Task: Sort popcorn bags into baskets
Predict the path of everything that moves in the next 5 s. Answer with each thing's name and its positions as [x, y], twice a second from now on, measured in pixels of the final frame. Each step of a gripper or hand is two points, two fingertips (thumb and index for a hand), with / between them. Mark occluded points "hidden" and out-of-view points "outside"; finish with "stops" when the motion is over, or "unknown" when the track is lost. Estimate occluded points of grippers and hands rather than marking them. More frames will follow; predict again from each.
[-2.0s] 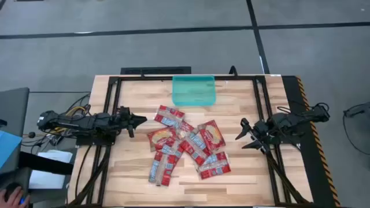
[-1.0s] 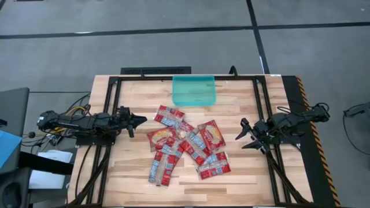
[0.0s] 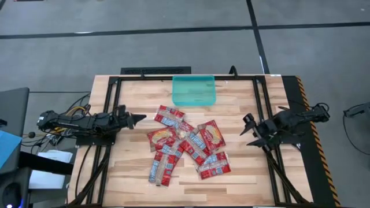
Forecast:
red popcorn bag: [212, 135] [212, 135] [212, 135] [212, 135] [212, 135] [212, 135] [211, 135] [211, 135] [210, 135] [208, 131] [205, 127]
robot's left gripper: [146, 115]/[146, 116] [143, 110]/[144, 109] [140, 103]/[139, 103] [139, 98]/[136, 100] [149, 104]/[151, 108] stops
robot's right gripper: [247, 145]/[240, 134] [252, 141]/[245, 130] [269, 129]/[258, 121] [255, 103]/[250, 98] [238, 115]/[244, 111] [221, 130]/[228, 125] [218, 135]/[224, 131] [216, 137]/[221, 132] [216, 137]/[220, 133] [217, 136]/[217, 136] [210, 126]/[210, 126]

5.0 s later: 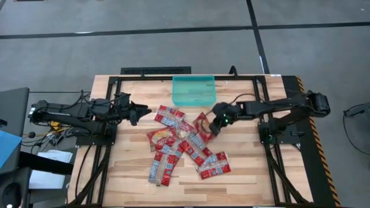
red popcorn bag: [205, 127] [210, 123] [216, 114] [217, 113] [218, 113] [219, 112] [218, 113] [214, 114] [199, 95] [196, 89] [196, 94]
robot's right gripper: [209, 124]/[209, 124] [213, 121]/[213, 121] [214, 127]/[216, 123] [228, 121]/[231, 116] [226, 117]/[226, 107] [227, 116]/[227, 109] [226, 115]/[226, 115] [220, 116]/[220, 116] [202, 97]/[202, 97] [199, 90]/[200, 88] [199, 105]/[201, 98]

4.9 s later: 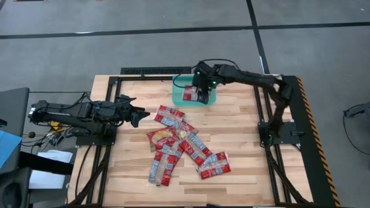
red popcorn bag: [213, 165] [213, 165] [213, 165] [213, 165] [213, 167] [213, 165] [210, 156] [206, 147] [199, 134] [194, 120] [193, 116]
robot's left gripper: [146, 109]/[150, 113] [146, 111]/[150, 116] [147, 113]/[150, 119] [146, 113]/[149, 119] [146, 113]/[149, 119] [146, 113]/[149, 119] [146, 113]/[149, 119] [147, 113]/[150, 118] [163, 116]/[166, 122] [175, 116]/[177, 122] [181, 116]/[183, 122]
robot's right gripper: [197, 96]/[199, 89] [213, 136]/[215, 128] [215, 165]/[214, 154] [217, 163]/[217, 152] [218, 159]/[218, 158] [218, 159]/[218, 159] [220, 155]/[220, 155] [218, 141]/[218, 141] [204, 125]/[204, 125] [199, 112]/[199, 112] [198, 106]/[198, 106]

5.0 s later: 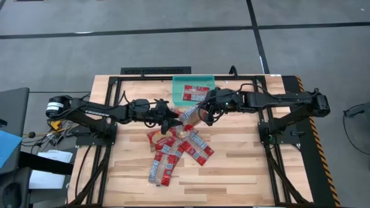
red popcorn bag: [193, 116] [190, 113] [189, 114] [187, 113] [187, 103] [189, 94] [191, 92] [191, 89] [196, 81] [195, 86] [196, 89]
robot's left gripper: [181, 116]/[183, 122] [181, 110]/[183, 114] [180, 114]/[181, 114] [178, 113]/[178, 113] [179, 106]/[179, 106] [178, 94]/[178, 94] [180, 95]/[180, 95] [178, 92]/[178, 94] [163, 86]/[166, 90] [163, 90]/[165, 94] [164, 91]/[166, 95]
robot's right gripper: [198, 106]/[198, 106] [197, 105]/[197, 104] [198, 106]/[199, 102] [205, 106]/[208, 97] [204, 100]/[208, 95] [201, 87]/[202, 86] [193, 93]/[193, 92] [193, 89]/[193, 89] [199, 79]/[199, 79] [193, 85]/[194, 85] [196, 86]/[197, 86]

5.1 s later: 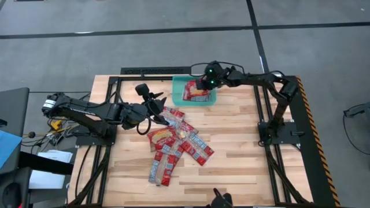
robot's left gripper: [164, 92]/[167, 96] [164, 92]/[167, 96] [161, 97]/[163, 101] [156, 105]/[159, 109] [152, 106]/[160, 112] [158, 114]/[164, 118] [163, 121]/[163, 121] [165, 113]/[165, 113] [167, 107]/[167, 107] stops
robot's right gripper: [198, 87]/[199, 87] [200, 87]/[205, 86] [205, 83]/[211, 80] [209, 90]/[214, 86] [212, 94]/[218, 89] [211, 99]/[216, 94] [211, 102]/[215, 97] [204, 105]/[206, 99] [185, 106]/[186, 97] [178, 109]/[176, 99] [172, 114]/[170, 108]

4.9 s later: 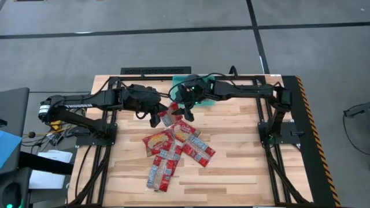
red popcorn bag: [170, 113] [175, 111] [179, 89] [182, 82] [182, 80] [182, 81] [182, 81] [182, 81] [182, 87] [185, 91] [184, 91]
human hand: outside outside outside [210, 207]/[203, 206] [209, 207]/[202, 202] [208, 205]/[201, 198] [209, 203]/[201, 195] [209, 201]/[201, 191] [209, 205]/[200, 194] outside outside
robot's left gripper: [168, 108]/[168, 108] [166, 106]/[166, 106] [155, 93]/[157, 96] [154, 95]/[156, 97] [153, 94]/[155, 96] [152, 92]/[154, 94] [152, 91]/[154, 93] [152, 90]/[154, 92] [152, 90]/[154, 92] [152, 92]/[154, 94] [156, 119]/[159, 126]
robot's right gripper: [172, 114]/[170, 106] [176, 106]/[176, 105] [183, 84]/[183, 84] [182, 79]/[182, 78] [182, 80]/[182, 79] [183, 78]/[183, 77] [183, 79]/[183, 77] [183, 80]/[182, 76] [184, 88]/[183, 80] [196, 94]/[195, 88] [209, 109]/[208, 103]

